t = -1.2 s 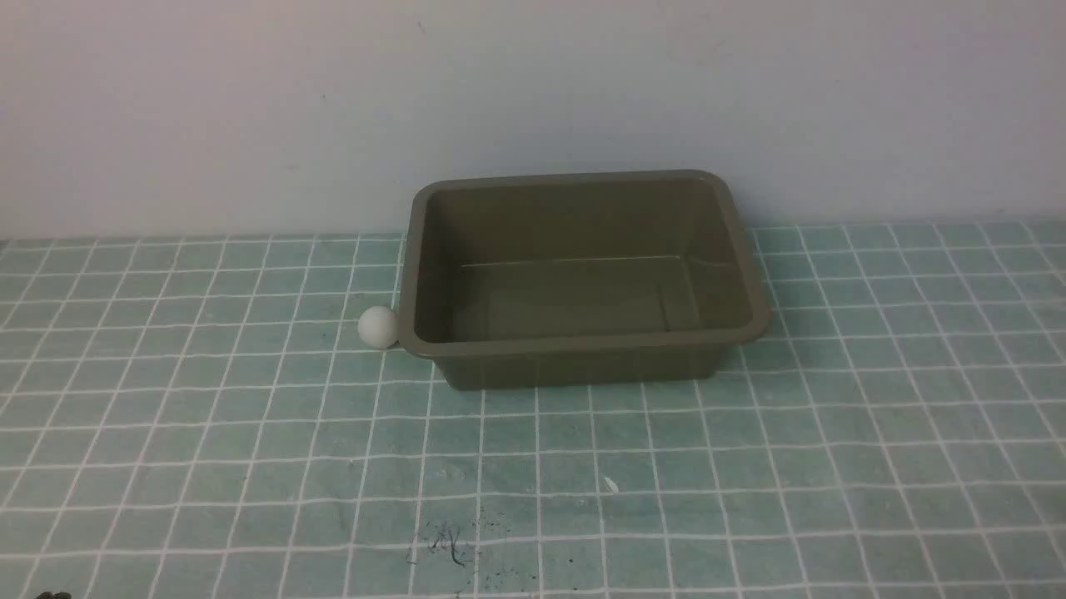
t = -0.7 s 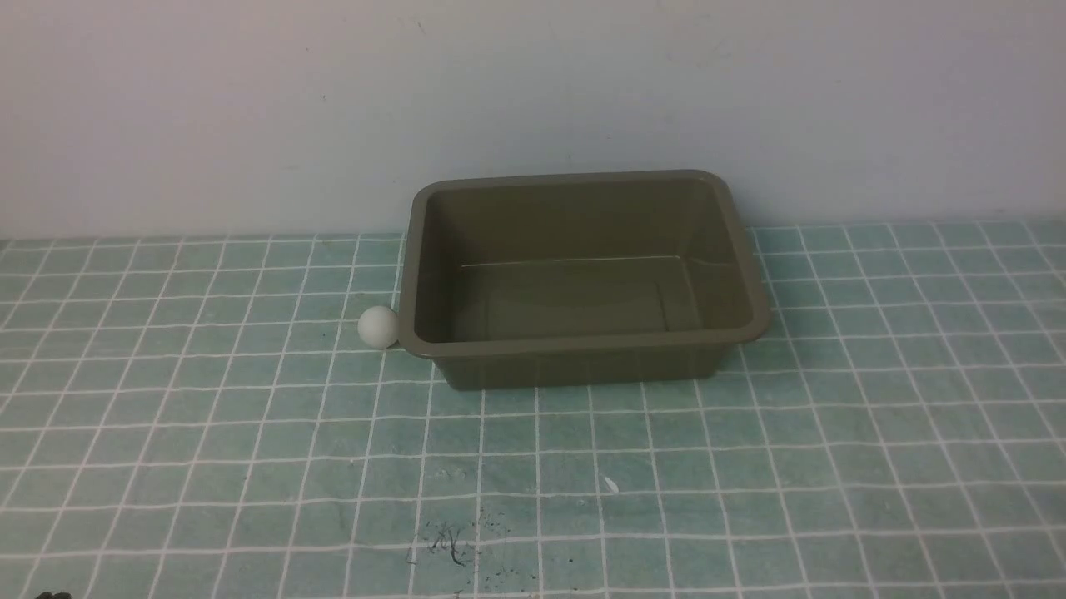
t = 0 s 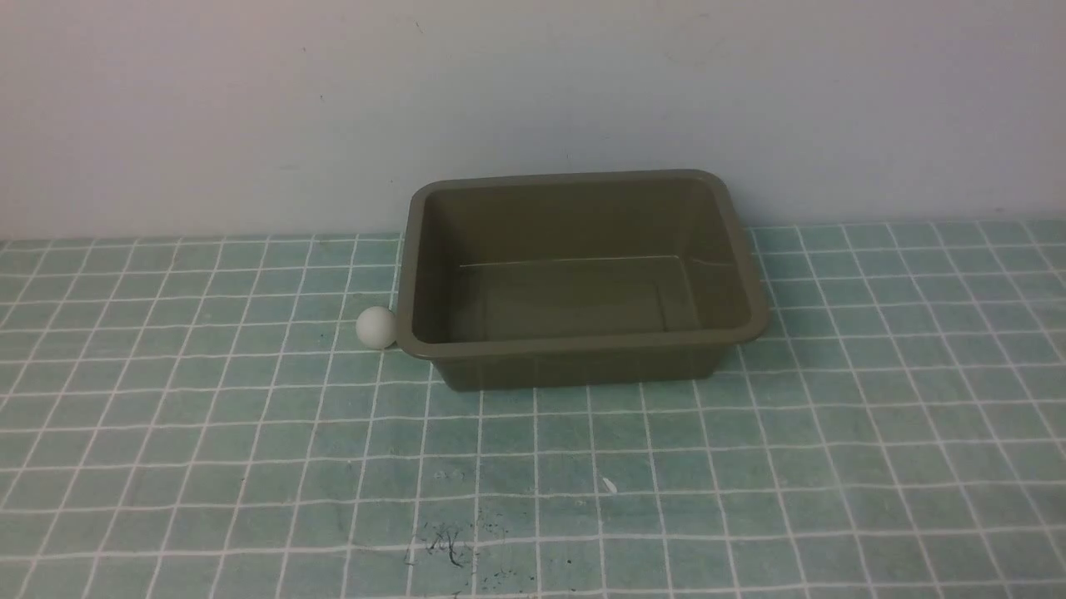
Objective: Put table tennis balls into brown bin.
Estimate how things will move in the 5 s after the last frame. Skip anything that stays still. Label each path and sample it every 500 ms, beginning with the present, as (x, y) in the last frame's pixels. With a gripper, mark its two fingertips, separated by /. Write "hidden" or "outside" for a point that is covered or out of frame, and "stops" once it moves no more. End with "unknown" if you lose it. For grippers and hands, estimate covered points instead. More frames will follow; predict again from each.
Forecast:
white table tennis ball: (378, 326) (378, 326) (378, 326) (375, 325) (386, 324) (458, 322) (530, 319) (590, 307) (622, 284) (616, 282) (607, 282)
robot's left gripper: outside (119, 389)/(119, 389) (278, 328)/(278, 328) (345, 301)/(382, 304) (358, 319)/(392, 321) (422, 194)/(459, 201) (393, 132)/(417, 135) outside outside outside outside

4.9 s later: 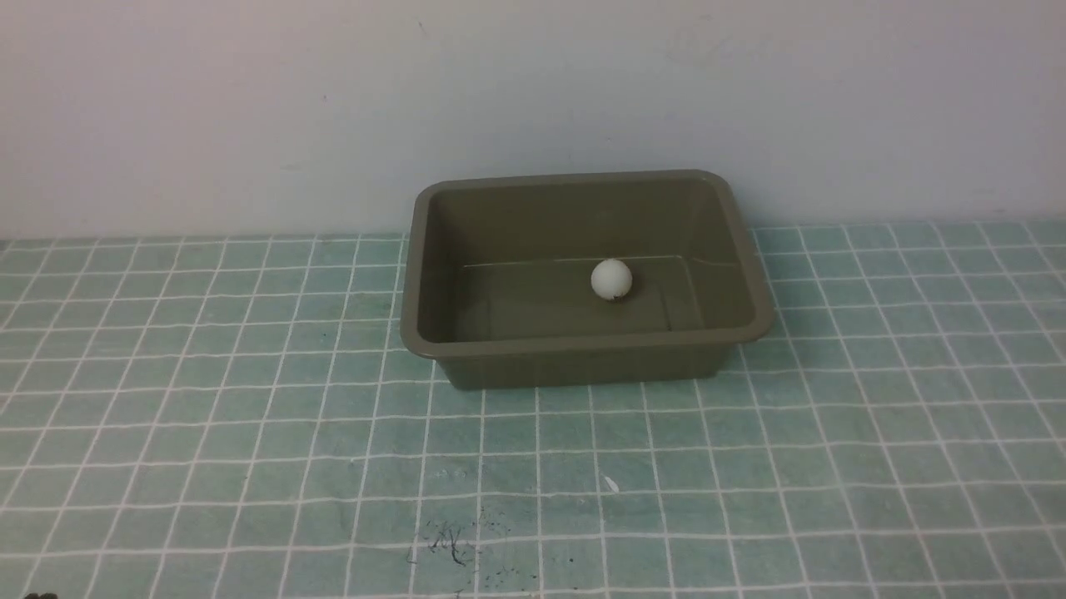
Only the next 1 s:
white table tennis ball: (611, 280) (590, 291) (570, 302)

